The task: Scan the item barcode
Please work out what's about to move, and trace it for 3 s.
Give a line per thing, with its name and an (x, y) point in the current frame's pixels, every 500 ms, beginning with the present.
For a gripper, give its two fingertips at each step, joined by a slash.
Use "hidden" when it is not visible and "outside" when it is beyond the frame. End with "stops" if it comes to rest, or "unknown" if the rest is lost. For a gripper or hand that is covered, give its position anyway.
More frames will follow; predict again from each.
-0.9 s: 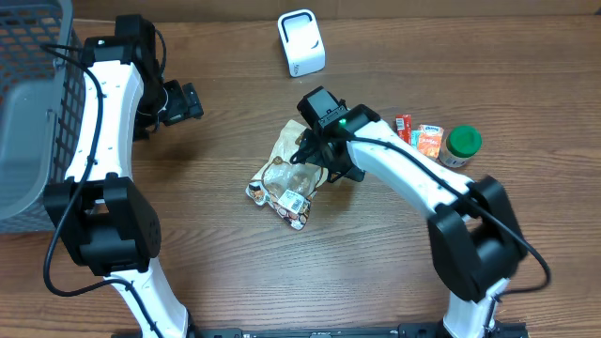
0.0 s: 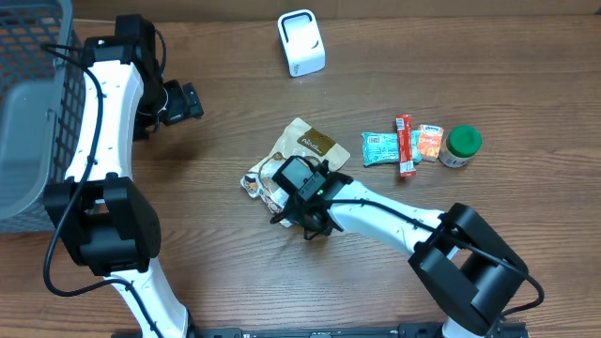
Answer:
robot's right gripper: (302, 217)/(303, 217) (255, 207)/(262, 209) (280, 213)/(280, 213) (269, 206)/(269, 206) (249, 192)/(273, 189) (293, 159)/(327, 150) (294, 143)/(337, 131)

